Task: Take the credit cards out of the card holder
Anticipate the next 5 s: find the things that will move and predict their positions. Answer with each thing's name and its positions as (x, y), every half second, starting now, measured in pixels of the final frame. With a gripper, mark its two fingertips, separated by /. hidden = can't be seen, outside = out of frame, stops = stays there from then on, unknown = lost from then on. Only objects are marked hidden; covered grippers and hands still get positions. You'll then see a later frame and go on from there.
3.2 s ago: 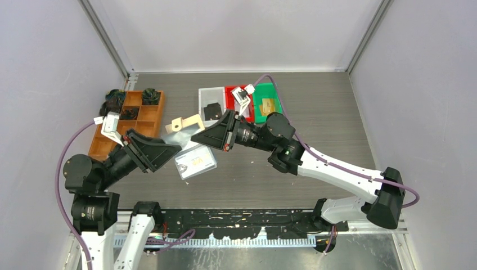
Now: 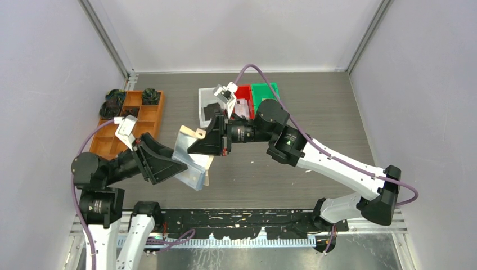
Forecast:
tan card holder: (192, 157) (192, 156) (192, 155) (192, 154) (192, 154) (192, 153) (192, 152) (192, 151) stops
silver-white credit card: (191, 173) (190, 171) (189, 168) (188, 166) (187, 163) (186, 161) (185, 159) (184, 156) (183, 154) (182, 152) (180, 149)
robot's left gripper: (187, 155)/(187, 163) (183, 149)/(184, 159) (182, 152)/(183, 165) (180, 147)/(181, 152) (181, 145)/(182, 146) (182, 151)/(184, 154) (181, 155)/(183, 159) (181, 156)/(183, 160) (181, 158)/(183, 162) (182, 159)/(183, 163) (183, 157)/(186, 164)
robot's right gripper: (188, 148)/(188, 147) (190, 152)/(189, 151) (181, 144)/(181, 143) (184, 130)/(184, 129) (187, 139)/(192, 128) (190, 146)/(196, 135) (192, 156)/(194, 149) (192, 165)/(197, 152) (200, 146)/(204, 138) (192, 162)/(196, 151) (195, 154)/(196, 153)

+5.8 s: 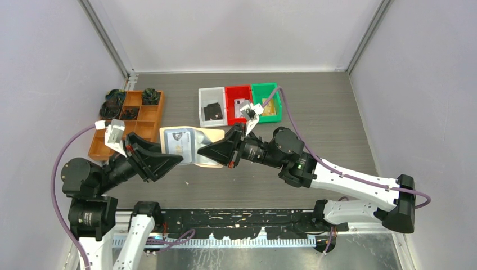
tan card holder: (192, 146) (194, 143) (195, 141) (196, 140) (189, 138) (184, 139) (186, 142) (188, 144) stops
robot's left gripper: (178, 147)/(182, 154) (182, 141)/(183, 144) (183, 138)/(184, 143) (184, 137)/(184, 140) (177, 137)/(178, 139) (172, 138)/(175, 139) (173, 141)/(176, 141) (179, 145)/(181, 146) (181, 142)/(182, 143) stops
robot's right gripper: (199, 148)/(199, 148) (199, 146)/(199, 146) (199, 147)/(199, 146) (198, 146)/(198, 146) (203, 139)/(211, 133) (187, 128)/(193, 123) (180, 149)/(186, 146) (185, 150)/(191, 147) (187, 148)/(190, 146) (189, 149)/(190, 149) (190, 151)/(193, 149)

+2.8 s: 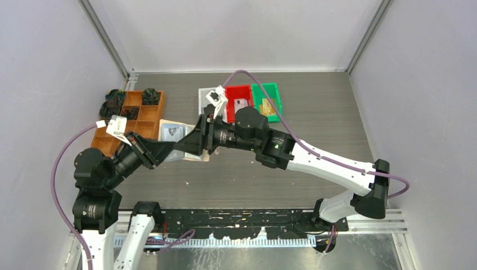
tan card holder: (184, 140) (187, 144) (189, 143) stops
silver-white credit card: (173, 140) (177, 144) (179, 144) (182, 143) (184, 144) (184, 143) stops
robot's left gripper: (172, 140)/(175, 141) (176, 143)/(179, 144) (180, 143)/(181, 144) stops
robot's right gripper: (174, 146)/(181, 142) (186, 150)/(193, 147) (186, 150)/(190, 147) (188, 147)/(189, 146) (192, 151)/(192, 150) (190, 150)/(192, 149) (195, 151)/(195, 151) (196, 151)/(196, 151) (196, 150)/(197, 150) (198, 150)/(198, 150) (194, 150)/(196, 148)

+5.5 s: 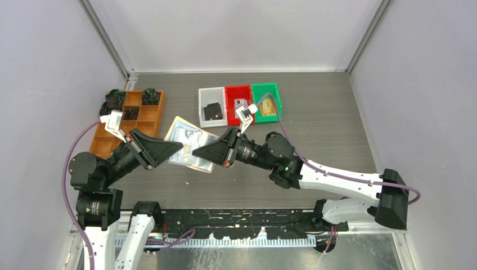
tan card holder: (192, 144) (188, 140) (190, 141) (191, 142) (192, 144) (193, 147) (194, 150) (194, 153) (194, 157) (196, 157) (199, 157)
silver-white credit card: (189, 145) (214, 131) (241, 103) (241, 104) stops
robot's left gripper: (180, 141)/(181, 141) (178, 137)/(179, 138) (176, 137)/(178, 139) (176, 140)/(178, 142) (177, 140)/(178, 142) (177, 141)/(179, 143) (179, 143)/(181, 145) (182, 148)/(184, 151) (183, 150)/(184, 152) (183, 149)/(185, 153) (181, 153)/(185, 161)
robot's right gripper: (194, 149)/(194, 149) (207, 146)/(207, 146) (244, 106)/(245, 106) (240, 104)/(240, 104) (240, 110)/(245, 111) (230, 85)/(247, 87) (224, 105)/(236, 108) (197, 158)/(202, 150) (193, 159)/(196, 158) (196, 158)/(197, 158) (194, 154)/(194, 154)

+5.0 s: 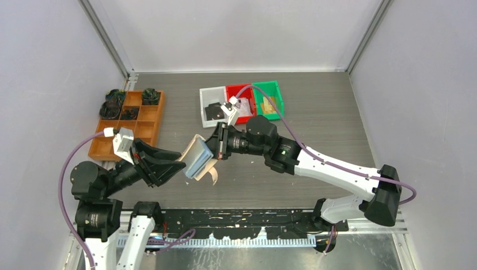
tan card holder: (199, 157) (192, 156) (187, 156) (184, 157) (184, 157) (183, 157) (183, 157) (183, 157) (183, 155) (182, 160) (179, 162)
robot's left gripper: (181, 153)/(185, 161) (174, 146)/(187, 171) (174, 144)/(188, 172) (169, 139)/(186, 165) (174, 146)/(189, 174) (176, 149)/(190, 177) (177, 149)/(189, 176) (172, 145)/(186, 167) (168, 145)/(180, 161) (165, 148)/(173, 156) (164, 147)/(174, 157)
robot's right gripper: (193, 153)/(194, 153) (189, 153)/(189, 152) (188, 152)/(189, 152) (186, 153)/(187, 153) (186, 151)/(186, 151) (185, 153)/(186, 153) (186, 153)/(186, 153) (186, 153)/(186, 153) (186, 151)/(187, 151) (186, 155)/(186, 155) (184, 161)/(184, 160)

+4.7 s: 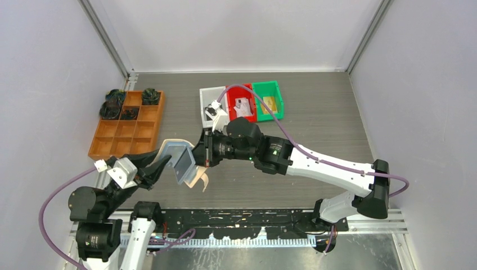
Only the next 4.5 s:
tan card holder: (182, 162) (179, 163) (182, 164) (185, 163) (189, 162) (192, 162) (192, 167) (191, 167) (186, 154) (183, 148)
robot's left gripper: (165, 148)/(170, 153) (170, 154)/(176, 163) (172, 157)/(175, 160) (173, 157)/(175, 160) (181, 157)/(182, 159) (183, 156)/(184, 159) (183, 153)/(185, 160) (184, 158)/(185, 161) (179, 147)/(181, 149) (175, 141)/(176, 142)
robot's right gripper: (184, 160)/(185, 159) (183, 161)/(183, 161) (188, 166)/(196, 159) (199, 161)/(209, 147) (195, 168)/(202, 154) (199, 170)/(200, 168) (197, 174)/(197, 173) (200, 174)/(200, 172) (206, 147)/(212, 141) (184, 154)/(189, 151)

